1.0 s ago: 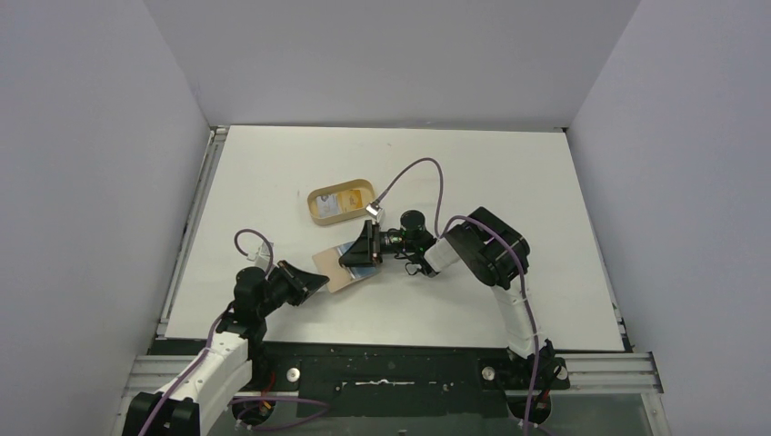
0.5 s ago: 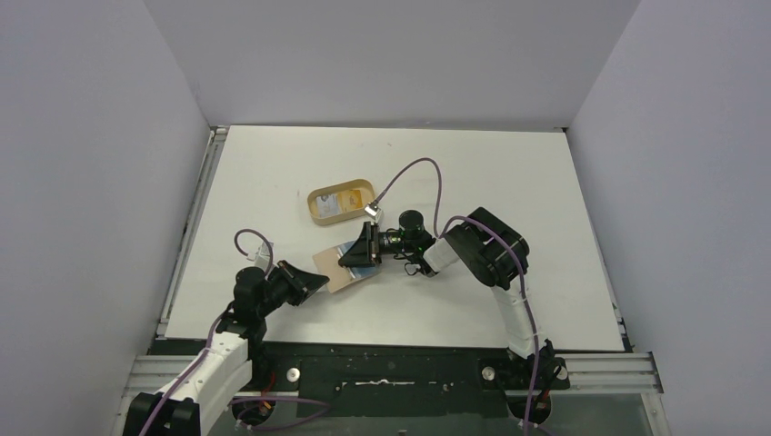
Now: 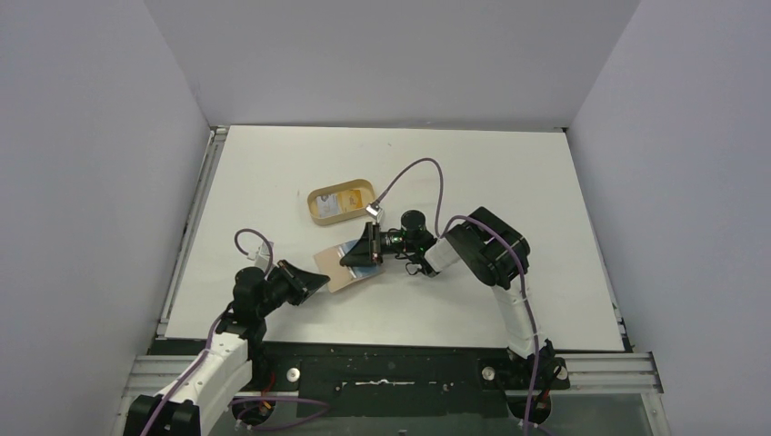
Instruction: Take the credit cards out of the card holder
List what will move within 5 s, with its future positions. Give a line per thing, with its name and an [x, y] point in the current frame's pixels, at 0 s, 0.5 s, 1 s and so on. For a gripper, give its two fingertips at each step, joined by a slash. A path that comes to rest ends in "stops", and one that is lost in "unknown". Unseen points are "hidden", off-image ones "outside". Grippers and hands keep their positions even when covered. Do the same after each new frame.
gold credit card with black stripe: hidden [357, 251] [368, 231] [362, 187] [350, 195] stops
robot's left gripper: [327, 277]/[327, 277] [326, 280]/[327, 279] [324, 287]/[325, 286] [306, 291]/[319, 282] [296, 293]/[319, 278] [297, 294]/[320, 279] [297, 295]/[320, 280] [304, 287]/[324, 272] [324, 267]/[344, 253] [300, 226]/[329, 216] [273, 217]/[307, 214]
robot's right gripper: [341, 261]/[341, 261] [362, 249]/[363, 250] [376, 226]/[376, 226] [367, 183]/[368, 183] [355, 191]/[356, 191] [351, 189]/[352, 190] [353, 191]/[357, 192] [358, 179]/[365, 180] [388, 143]/[396, 145] [402, 159]/[415, 160] [421, 195]/[452, 193]

